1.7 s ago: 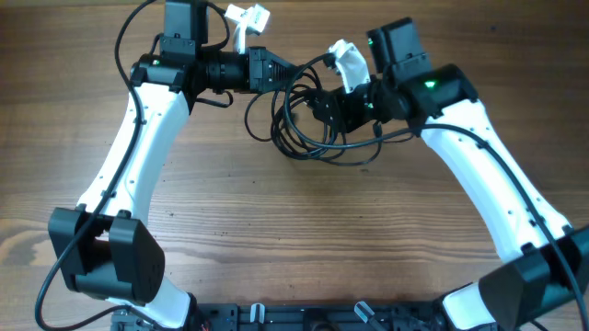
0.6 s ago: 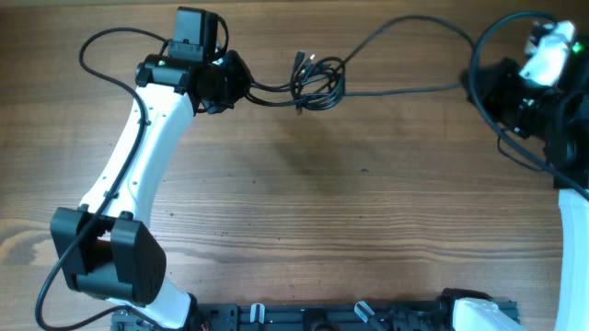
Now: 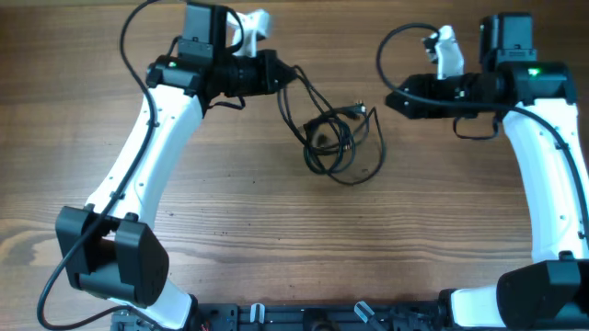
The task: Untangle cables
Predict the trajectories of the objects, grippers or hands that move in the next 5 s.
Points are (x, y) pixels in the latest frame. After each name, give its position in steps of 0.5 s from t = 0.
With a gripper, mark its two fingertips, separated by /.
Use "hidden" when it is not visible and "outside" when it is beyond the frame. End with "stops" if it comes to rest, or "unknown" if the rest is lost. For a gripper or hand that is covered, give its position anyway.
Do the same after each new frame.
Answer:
long black cable: (338, 138) (335, 136) (333, 135) (323, 129) (336, 127) (355, 126) (364, 126) (363, 124) (376, 114) (371, 108) (366, 103)
black cable: (324, 131) (321, 127) (319, 125) (316, 125) (325, 121) (338, 115) (343, 111) (342, 107) (354, 98) (353, 94) (352, 90)
short black cable: (329, 142) (327, 137) (325, 134) (322, 134) (331, 132) (343, 129) (349, 126) (350, 122) (368, 112) (366, 111) (364, 109)
robot's left gripper: (293, 75)/(293, 75) (286, 70)/(286, 70) (283, 72)/(283, 71) (282, 74)/(283, 73) (296, 55)/(296, 55) (321, 57)/(321, 57) (323, 53)/(324, 52) (320, 50)/(321, 49) (287, 81)/(287, 80) (225, 91)/(225, 91) (312, 56)/(312, 56)
robot's right gripper: (385, 99)/(405, 98) (353, 109)/(374, 115) (349, 117)/(362, 123) (336, 111)/(336, 111) (457, 119)/(458, 120) (418, 81)/(441, 88) (361, 100)/(382, 106) (314, 93)/(330, 102) (363, 81)/(364, 82) (475, 82)/(476, 83) (412, 89)/(424, 95)

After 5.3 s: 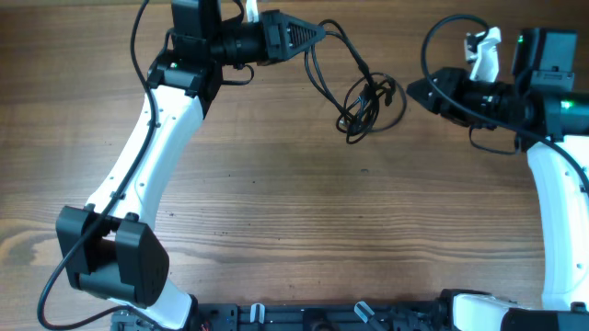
long black cable: (364, 99) (359, 103) (387, 103) (421, 138) (397, 121) (406, 89) (446, 74) (420, 74) (455, 107) (535, 142) (530, 121)
black cable: (352, 87) (350, 89) (359, 99) (396, 141) (366, 140) (340, 129) (347, 129) (354, 129) (360, 128) stops
short black cable: (363, 109) (362, 113) (379, 108) (414, 146) (384, 144) (358, 138) (364, 145) (368, 148) stops
robot's left gripper: (321, 34)/(321, 34) (321, 33)/(321, 33) (282, 66)/(282, 65) (237, 81)/(253, 75) (281, 62)/(306, 61) (290, 64)/(314, 68) (261, 70)/(294, 71) (260, 76)/(293, 76) stops
robot's right gripper: (408, 90)/(422, 97) (342, 106)/(360, 106) (457, 101)/(457, 101) (483, 109)/(483, 109) (408, 53)/(409, 53) outside outside outside outside outside outside

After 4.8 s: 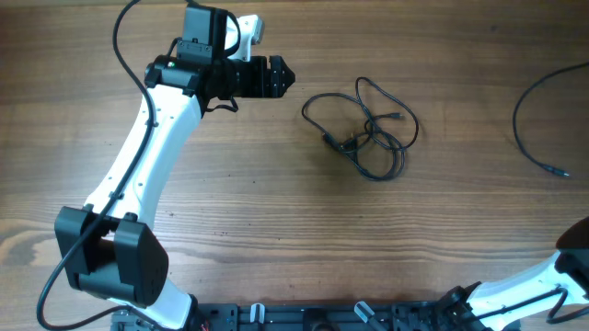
long black cable: (543, 120) (511, 124) (511, 118) (513, 124) (533, 133) (560, 129) (547, 120) stops
black cable: (361, 127) (361, 127) (361, 127) (361, 127) (361, 127) (361, 127) (361, 127) (360, 127) (359, 127) (375, 97) (378, 77)
short black cable: (371, 150) (371, 150) (371, 150) (371, 150) (371, 150) (371, 150) (371, 150) (371, 150) (371, 150) (385, 125) (388, 116)
robot's left gripper: (259, 79)/(293, 79) (259, 78)/(293, 78) (259, 77)/(294, 77) (259, 77)/(294, 77) (258, 77)/(294, 77) (258, 77)/(294, 76) (258, 77)/(294, 76) (219, 86)/(255, 72) (213, 86)/(250, 70) stops
robot's right gripper: outside outside (506, 74)/(542, 99) (463, 147)/(487, 155) (516, 138)/(517, 139) outside (553, 82)/(582, 119) (406, 96)/(442, 112) (402, 138)/(416, 146) (404, 64)/(405, 64) (415, 32)/(415, 32)

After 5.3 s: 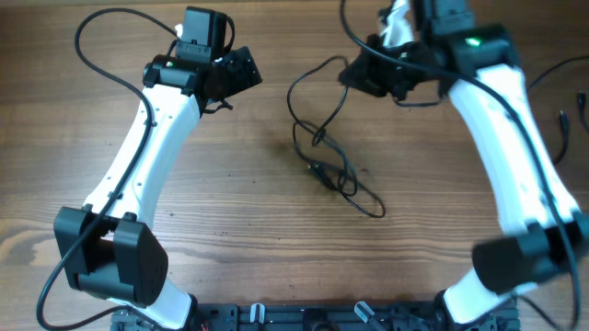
black cable: (324, 129) (319, 139) (366, 97) (414, 44) hidden hidden (578, 158) (569, 167) stops
short black cable: (344, 180) (341, 169) (354, 137) (387, 95) (381, 138) (380, 150) (380, 150) (380, 150) (380, 150) (380, 150) (378, 136)
robot's left gripper: (212, 88)/(251, 72) (209, 89)/(248, 73) (209, 90)/(248, 73) (209, 89)/(248, 72) (209, 90)/(248, 73) (209, 89)/(248, 72) (209, 88)/(248, 71) (209, 87)/(248, 70) (181, 94)/(214, 69) stops
robot's right gripper: (341, 79)/(342, 79) (312, 91)/(312, 91) outside (414, 36)/(415, 36) outside outside outside (567, 60)/outside (389, 115)/(417, 108) (385, 137)/(402, 130) (390, 137)/(397, 134)

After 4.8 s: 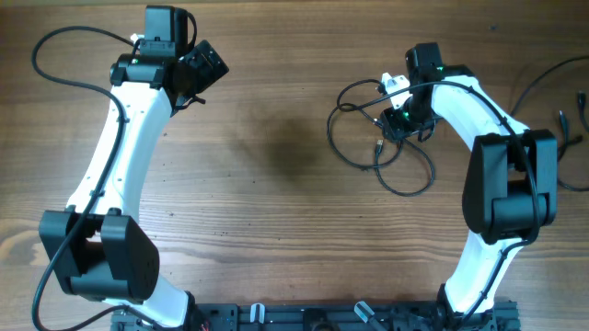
short black cable: (380, 150) (373, 109) (465, 51) (478, 50) stops
robot's left gripper: (179, 95)/(216, 67) (179, 96)/(216, 67) (179, 96)/(216, 68) (179, 96)/(216, 68) (179, 96)/(216, 68) (179, 96)/(216, 68) (178, 96)/(215, 68) (158, 90)/(211, 88) (167, 167)/(216, 172) (170, 174)/(217, 178) (170, 174)/(217, 178)
robot's right gripper: (385, 134)/(401, 128) (397, 90)/(397, 90) (496, 11)/(512, 26) (511, 12)/(577, 12) (477, 109)/(544, 106) (418, 172)/(467, 166) stops

